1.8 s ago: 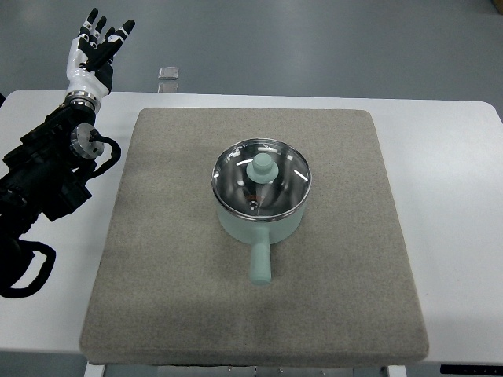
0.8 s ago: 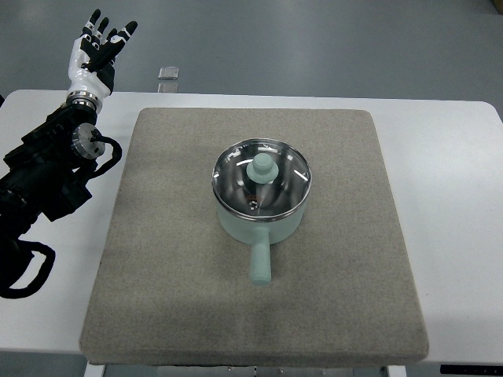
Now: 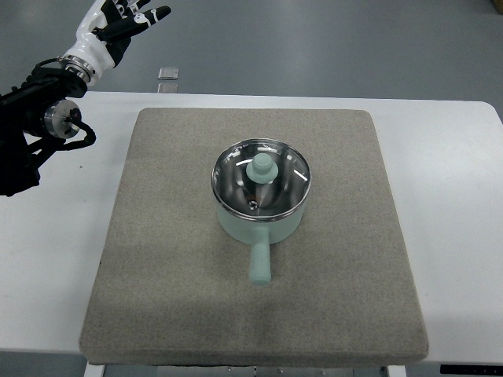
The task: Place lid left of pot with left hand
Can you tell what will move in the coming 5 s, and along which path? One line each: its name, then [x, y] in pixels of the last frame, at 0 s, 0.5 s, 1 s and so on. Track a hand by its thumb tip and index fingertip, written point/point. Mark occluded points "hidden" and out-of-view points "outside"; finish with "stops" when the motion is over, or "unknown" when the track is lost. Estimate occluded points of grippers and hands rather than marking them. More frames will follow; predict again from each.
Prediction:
black and white robot hand: [169, 9]/[149, 0] [211, 58]/[209, 9] [222, 104]/[268, 46] [231, 137]/[294, 97] [233, 151]/[301, 123] [235, 164]/[307, 149] [230, 172]/[303, 163] [226, 174]/[299, 167] [225, 173]/[297, 167] [225, 172]/[293, 167] [233, 171]/[287, 169]

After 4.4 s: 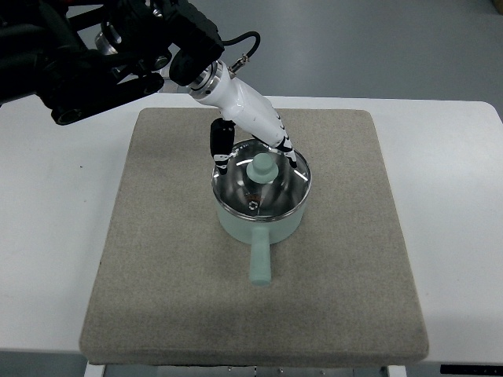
black and white robot hand: [223, 173]/[295, 167] [231, 171]/[289, 168] [242, 172]/[289, 171] [250, 172]/[291, 172] [254, 170]/[290, 171] [255, 164]/[285, 164] [257, 157]/[276, 161] [253, 161]/[282, 165] [230, 169]/[302, 156] [239, 174]/[301, 166] [248, 170]/[284, 169]

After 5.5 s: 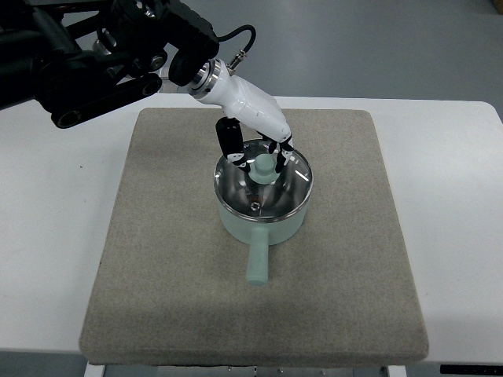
glass lid with mint green knob: [263, 180] [261, 178] [259, 176] [261, 172] [264, 170] [265, 166] [244, 144] [209, 122] [169, 119] [160, 141] [156, 145]
black and white robot hand: [248, 170]/[277, 171] [251, 167]/[273, 170] [249, 165]/[271, 167] [251, 159]/[273, 161] [254, 155]/[276, 157] [255, 151]/[277, 153] [235, 130]/[256, 130] [200, 110]/[220, 106] [159, 109]/[179, 103] [151, 132]/[169, 126] [147, 137]/[164, 130]

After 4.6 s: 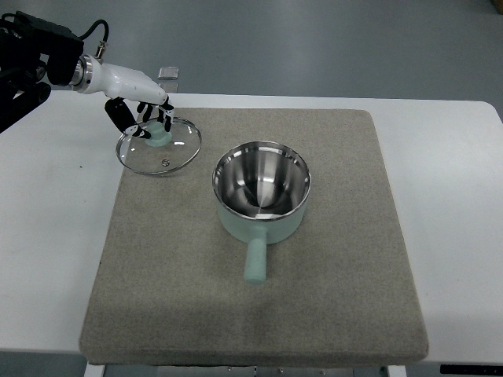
glass lid with mint green knob: [159, 145] [156, 145] [163, 144] [171, 142] [174, 145] stops
black and white robot hand: [149, 137]/[167, 130] [146, 137]/[164, 130] [154, 136]/[170, 129] [161, 135]/[177, 128] [161, 136]/[190, 117] [159, 104]/[181, 65] [164, 64]/[145, 10] [155, 52]/[122, 16] [148, 48]/[113, 29] stops

